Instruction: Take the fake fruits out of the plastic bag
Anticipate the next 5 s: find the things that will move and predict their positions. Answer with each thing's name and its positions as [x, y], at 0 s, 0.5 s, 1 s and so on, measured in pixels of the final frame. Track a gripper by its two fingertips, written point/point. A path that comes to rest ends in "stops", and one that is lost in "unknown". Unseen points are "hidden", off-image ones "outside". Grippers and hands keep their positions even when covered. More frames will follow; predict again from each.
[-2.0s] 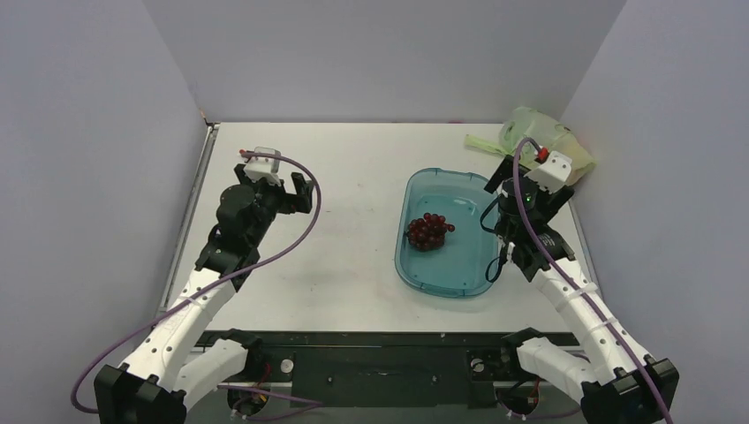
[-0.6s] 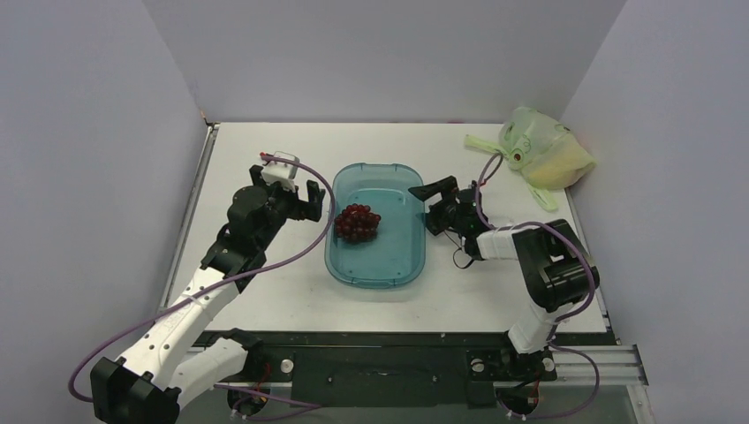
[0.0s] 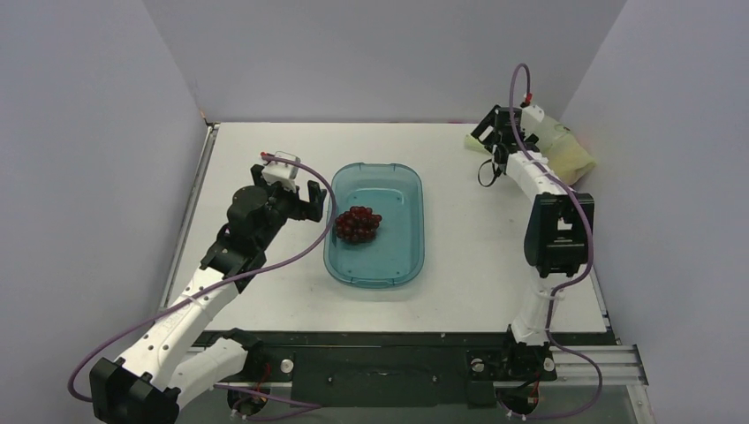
light green plastic bag: [543, 149] [543, 149] [543, 146] [537, 149] [508, 171] [487, 185] [474, 198] [473, 210] [479, 208] [479, 207] [474, 216]
robot's left gripper: [292, 179]/[325, 189] [296, 179]/[329, 190] [304, 182]/[335, 194] [305, 183]/[336, 194] [310, 185]/[340, 198] [320, 190]/[349, 204] [326, 194]/[354, 210] [333, 197]/[360, 214] [389, 208]/[415, 225] [434, 226]/[462, 241] [430, 229]/[460, 242]
robot's right gripper: [479, 131]/[501, 150] [481, 139]/[492, 164] [486, 133]/[486, 134] [496, 147]/[496, 147] [513, 138]/[513, 138] [500, 149]/[500, 149] [472, 173]/[472, 173] [470, 209]/[479, 212] [516, 193]/[535, 213] [488, 191]/[499, 205] [469, 210]/[469, 210]

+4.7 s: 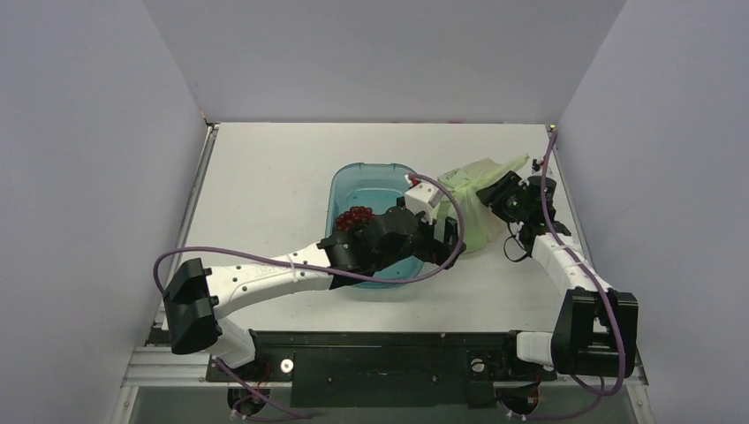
light green plastic bag: [479, 207] [470, 224] [467, 229] [466, 231] [470, 235] [474, 242] [473, 245] [473, 242] [476, 236] stops
robot's left gripper: [434, 230]/[464, 244] [439, 230]/[467, 243] [460, 214]/[486, 223] [462, 216]/[472, 219] [449, 231]/[449, 231] [461, 233]/[461, 233] [462, 241]/[462, 241] [457, 242]/[457, 242] [440, 251]/[440, 251] [438, 247]/[448, 251] [450, 210]/[475, 222]
robot's right gripper: [479, 194]/[486, 200] [468, 213]/[470, 214] [494, 185]/[503, 194] [502, 194]/[510, 206] [475, 193]/[485, 204] [466, 213]/[476, 223] [471, 216]/[478, 223] [469, 216]/[469, 216] [509, 182]/[509, 182] [505, 174]/[507, 176] [489, 201]/[505, 210]

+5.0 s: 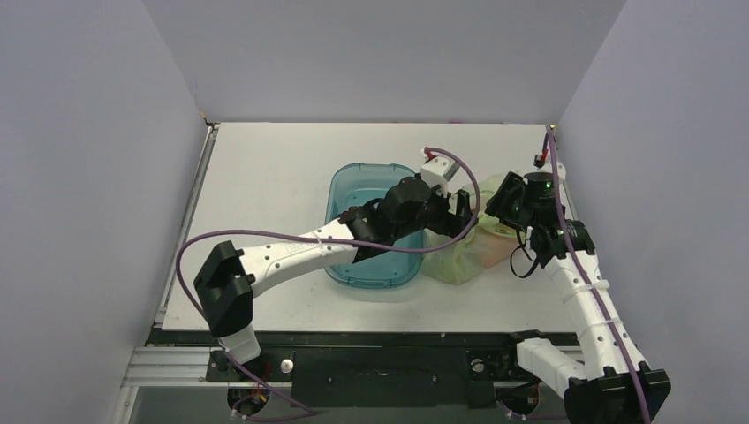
light green plastic bag: [474, 233] [474, 232] [474, 232] [474, 232] [476, 229] [482, 222] [489, 214] [479, 215] stops
red-orange fruit cluster: [474, 223] [474, 223] [474, 223] [474, 223] [476, 220] [482, 213] [489, 206] [480, 206] stops
robot's left gripper: [452, 208]/[476, 220] [458, 221]/[479, 232] [461, 217]/[480, 227] [472, 215]/[479, 220] [466, 225]/[466, 225] [466, 259]/[466, 259] [464, 245]/[477, 254] [454, 178]/[479, 188] [461, 193]/[461, 193] [454, 201]/[454, 201] [457, 201]/[457, 201]
robot's right gripper: [489, 204]/[503, 212] [482, 215]/[495, 225] [488, 218]/[488, 218] [487, 218]/[487, 218] [508, 207]/[508, 207] [527, 165]/[527, 165] [522, 173]/[522, 173] [499, 191]/[499, 191] [512, 193]/[512, 193] [496, 184]/[511, 194] [509, 202]/[528, 215]

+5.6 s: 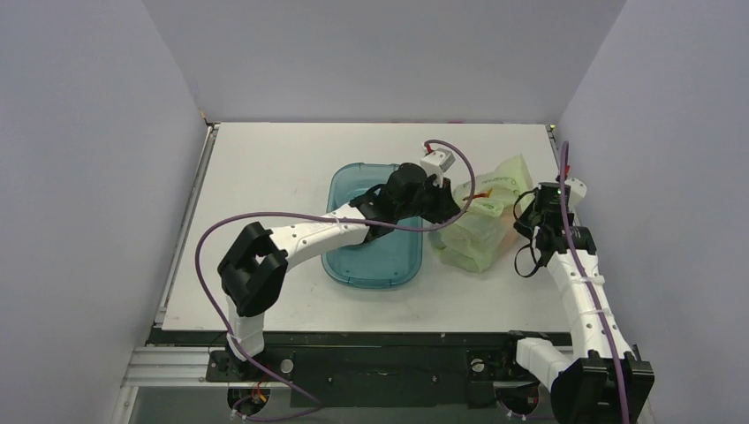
light green plastic bag: [480, 218] [480, 217] [480, 217] [480, 217] [481, 217] [483, 217] [484, 216] [485, 214] [483, 216] [480, 218] [481, 198]
robot's left gripper: [458, 209]/[460, 210] [460, 184]/[487, 205] [468, 162]/[499, 183] [481, 179]/[481, 179] [442, 195]/[442, 195] [445, 214]/[446, 215] [453, 189]/[481, 205] [460, 192]/[463, 193] [453, 192]/[453, 192] [439, 188]/[439, 188] [426, 210]/[426, 210]
robot's right gripper: [519, 223]/[519, 223] [517, 216]/[517, 216] [517, 213]/[517, 213] [516, 206]/[516, 206] [557, 136]/[557, 136] [529, 134]/[534, 138] [532, 151]/[559, 172] [496, 184]/[517, 203] [492, 171]/[513, 190] [495, 197]/[504, 205] [521, 141]/[521, 141]

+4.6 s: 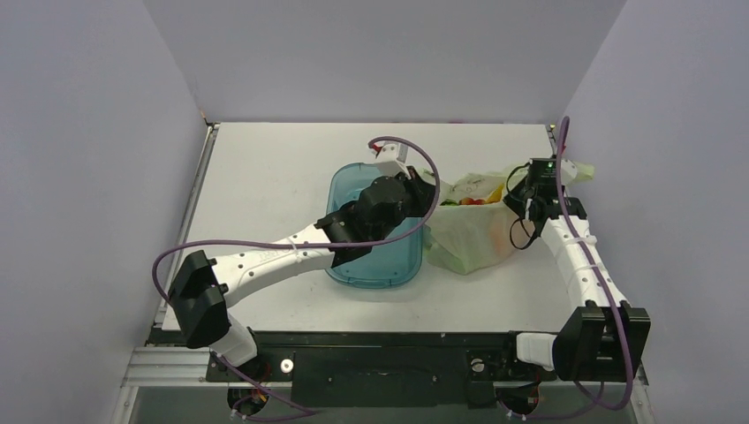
light green plastic bag: [480, 218] [481, 193] [490, 192] [491, 191] [491, 191] [487, 192] [489, 183] [491, 172] [489, 166] [486, 177] [488, 194]
red-orange fruit cluster: [473, 211] [471, 191] [479, 192] [480, 192] [480, 191] [481, 190] [482, 185] [484, 179] [486, 175] [490, 178] [490, 187]
robot's left gripper: [438, 188]/[438, 188] [429, 210]/[429, 210] [428, 224]/[456, 225] [437, 227]/[463, 235] [439, 209]/[467, 219] [442, 188]/[469, 196] [457, 199]/[457, 199] [459, 248]/[459, 248] [448, 227]/[463, 233] [428, 195]/[445, 200] [440, 194]/[457, 198]
robot's right gripper: [506, 200]/[506, 200] [521, 134]/[521, 134] [507, 180]/[526, 194] [499, 190]/[499, 190] [527, 170]/[545, 186] [527, 139]/[541, 155] [518, 117]/[520, 120] [504, 65]/[504, 65] [492, 113]/[510, 128] [460, 183]/[470, 188] [457, 246]/[468, 251]

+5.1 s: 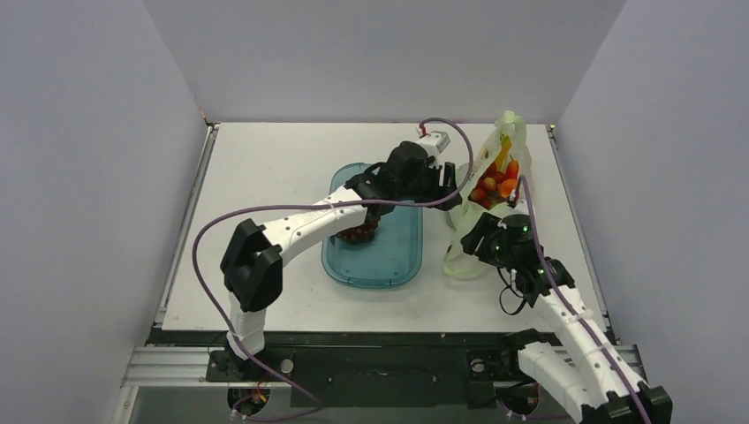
red-orange fruit cluster: [490, 189] [492, 188] [489, 187] [483, 192] [481, 197] [481, 197] [481, 198] [478, 200] [477, 198] [476, 194] [481, 191]
robot's left gripper: [444, 195]/[460, 199] [465, 188]/[481, 192] [461, 200]/[461, 200] [431, 193]/[431, 193] [434, 189]/[447, 192] [438, 221]/[451, 225] [425, 223]/[440, 229] [382, 189]/[401, 197] [360, 189]/[380, 201] [347, 184]/[369, 197] [344, 185]/[367, 197]
robot's right gripper: [462, 240]/[476, 246] [499, 212]/[518, 227] [490, 222]/[496, 227] [522, 247]/[522, 247] [510, 212]/[525, 222] [463, 236]/[471, 240] [472, 224]/[484, 230] [485, 194]/[498, 201] [482, 195]/[495, 201] [480, 191]/[488, 194] [494, 173]/[502, 177]

